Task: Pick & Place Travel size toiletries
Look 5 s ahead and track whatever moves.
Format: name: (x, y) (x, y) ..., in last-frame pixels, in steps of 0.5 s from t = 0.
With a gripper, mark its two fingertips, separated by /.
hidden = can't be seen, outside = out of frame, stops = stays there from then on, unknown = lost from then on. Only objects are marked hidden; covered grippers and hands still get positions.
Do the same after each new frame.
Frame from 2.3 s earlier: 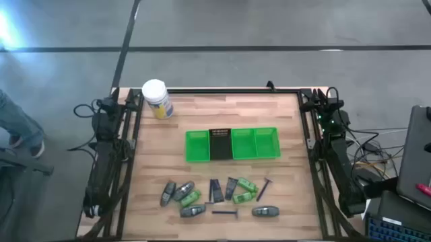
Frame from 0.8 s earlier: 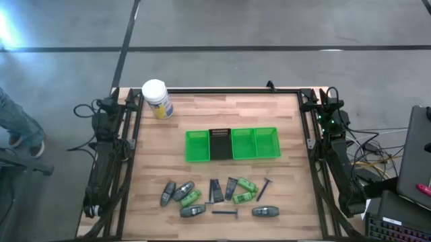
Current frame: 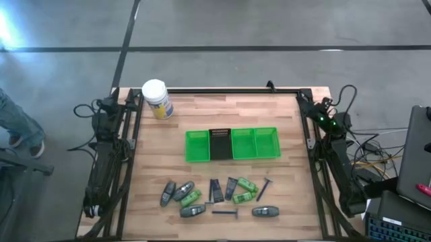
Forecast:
gray deodorant bottle: (265, 211) (265, 211) (265, 211) (265, 211) (265, 211) (265, 211) (265, 211) (265, 211) (265, 209) (270, 183) (268, 151)
robot's right gripper: (297, 96)/(296, 97) (294, 100)/(292, 99) (278, 147)/(278, 145) (284, 186)/(285, 182) (288, 221)/(286, 207) (273, 225)/(270, 205) (274, 222)/(273, 204) (273, 221)/(271, 203) (271, 215)/(270, 204) (273, 192)/(277, 184) (266, 150)/(274, 151)

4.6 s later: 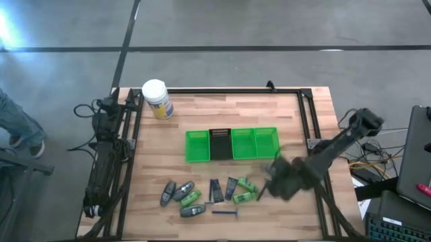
gray deodorant bottle: (272, 175) (268, 146) hidden hidden (263, 141) (263, 141) (263, 141) hidden hidden (263, 141) (263, 141)
small green bottle: (247, 185) (247, 185) (247, 185) (247, 185) (247, 185) (247, 185) (247, 185) hidden hidden (242, 143) (241, 146)
robot's right gripper: (273, 179)/(280, 174) (265, 148)/(273, 150) (257, 150)/(267, 151) (253, 147)/(266, 147) (251, 165)/(261, 160) (248, 182)/(255, 171) (246, 191)/(251, 177) (244, 188)/(250, 178) (244, 178)/(246, 174) (235, 142)/(240, 141) (234, 141)/(244, 140)

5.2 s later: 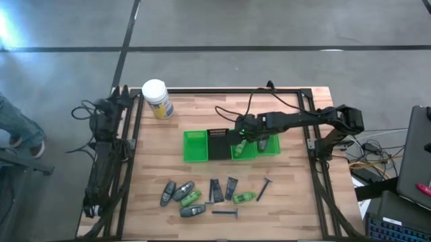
gray deodorant bottle: (168, 194) (168, 194) (168, 194) (168, 194) (168, 194) (168, 194) (168, 194) hidden (177, 173) (193, 155) (207, 145)
robot's left gripper: (120, 86)/(127, 85) (134, 81)/(138, 91) (171, 119)/(171, 128) (164, 165)/(164, 176) (157, 187)/(159, 197) (160, 191)/(167, 201) (161, 193)/(170, 202) (164, 191)/(172, 199) (173, 172)/(177, 179) (190, 152)/(193, 159) (201, 144)/(203, 152)
robot's right gripper: (234, 140)/(245, 139) (234, 140)/(245, 137) (230, 136)/(240, 134) (233, 139)/(241, 135) (233, 140)/(243, 135) (233, 141)/(243, 135) (235, 142)/(246, 135) (236, 144)/(245, 136) (218, 155)/(223, 150) (208, 149)/(216, 145) (207, 146)/(215, 143)

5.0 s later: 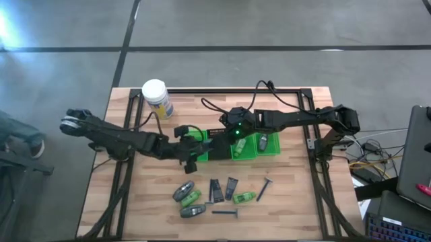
gray deodorant bottle: (207, 145) (214, 144) (217, 143) hidden hidden hidden (267, 141) hidden hidden hidden hidden
gray deodorant bottle: (183, 191) (183, 191) (183, 191) (183, 191) (183, 191) (183, 191) (183, 191) (183, 190) (186, 187) (202, 172) (211, 164)
robot's left gripper: (201, 144)/(203, 152) (206, 143)/(208, 151) (200, 142)/(203, 154) (186, 137)/(191, 148) (181, 146)/(186, 158) (174, 179)/(178, 190) (174, 189)/(183, 200) (179, 189)/(185, 200) (180, 185)/(182, 193) (197, 164)/(198, 173) (210, 163)/(210, 173)
robot's right gripper: (207, 146)/(215, 143) (208, 148)/(214, 146) (222, 143)/(228, 139) (270, 135)/(278, 133) (263, 139)/(274, 136) (265, 139)/(278, 135) (264, 141)/(278, 136) (259, 146)/(272, 139) (246, 153)/(255, 148) (225, 162)/(231, 158) (211, 172)/(217, 165)

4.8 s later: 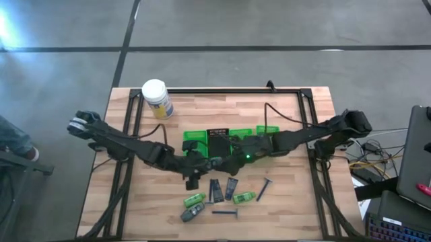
gray deodorant bottle: (211, 163) (211, 164) (211, 162) (211, 162) (210, 163) (210, 163) (234, 155) (258, 146) (266, 142) stops
robot's left gripper: (207, 162)/(208, 172) (209, 162)/(210, 172) (209, 161)/(209, 171) (208, 161)/(208, 171) (207, 161)/(208, 171) (208, 161)/(208, 170) (207, 161)/(208, 171) (192, 152)/(197, 168) (187, 160)/(192, 175) (184, 188)/(185, 203) (184, 203)/(188, 219)
robot's right gripper: (215, 169)/(221, 163) (213, 171)/(217, 167) (214, 166)/(215, 164) (215, 167)/(217, 165) (213, 167)/(218, 162) (210, 164)/(214, 161) (211, 165)/(213, 163) (243, 150)/(247, 148) (271, 140)/(277, 138) (263, 142)/(276, 135) (262, 142)/(277, 134)

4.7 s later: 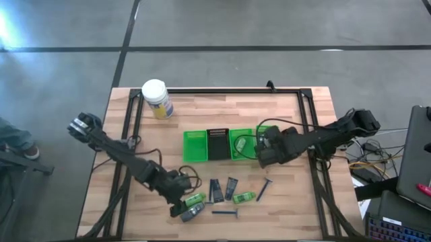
gray deodorant bottle: (193, 212) (195, 214) (197, 216) (199, 215) (203, 200) (216, 181) (233, 165) (249, 152) (263, 141) (262, 137) (261, 134)
robot's left gripper: (185, 194)/(188, 209) (185, 205)/(190, 221) (188, 212)/(196, 227) (196, 212)/(198, 224) (194, 198)/(196, 208) (221, 166)/(223, 176) (226, 166)/(228, 176) (226, 164)/(228, 176) (207, 162)/(213, 177) (201, 163)/(207, 178) (192, 185)/(194, 201)
robot's right gripper: (262, 141)/(277, 134) (265, 141)/(279, 132) (268, 135)/(281, 125) (266, 142)/(278, 132) (243, 175)/(248, 165) (230, 179)/(233, 170) (229, 175)/(232, 168) (230, 171)/(231, 169) (268, 141)/(271, 139) (265, 142)/(271, 139) (261, 146)/(272, 139)

